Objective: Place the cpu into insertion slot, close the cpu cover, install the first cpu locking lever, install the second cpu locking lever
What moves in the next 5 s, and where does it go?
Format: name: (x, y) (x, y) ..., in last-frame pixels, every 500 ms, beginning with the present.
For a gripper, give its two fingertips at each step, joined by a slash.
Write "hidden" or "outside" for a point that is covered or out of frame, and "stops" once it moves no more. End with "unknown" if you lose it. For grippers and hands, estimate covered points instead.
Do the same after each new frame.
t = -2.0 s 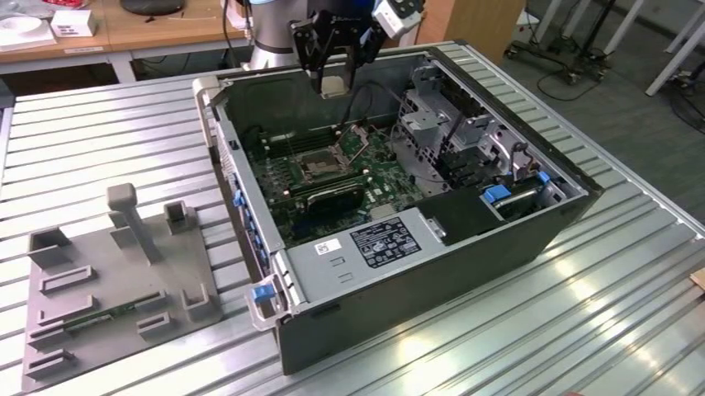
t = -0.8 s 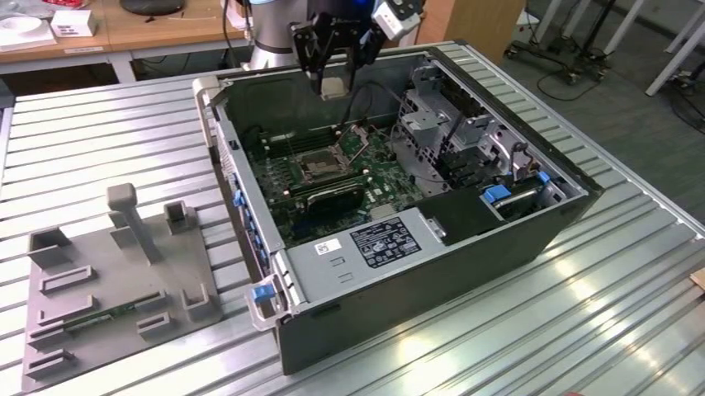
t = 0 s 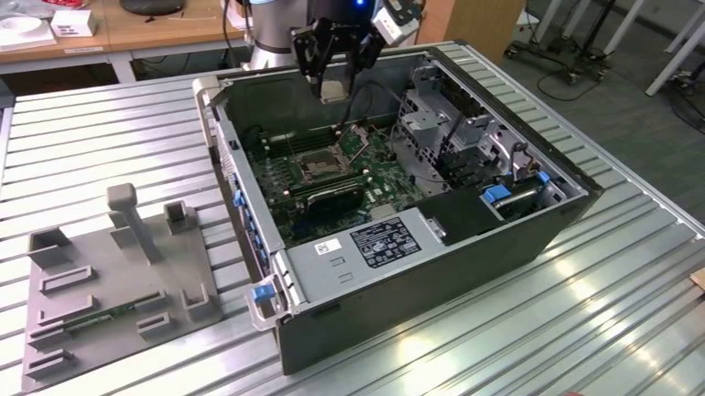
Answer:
silver CPU chip: (333, 91) (333, 93) (333, 95) (332, 97) (332, 98) (331, 100) (330, 104) (330, 107) stops
gripper: (345, 97)/(318, 102) (345, 99)/(318, 104) (345, 100)/(318, 104) (344, 100)/(318, 105) (344, 102)/(318, 107) (344, 106)/(318, 111) (343, 109)/(317, 114) (342, 112)/(316, 117) stops

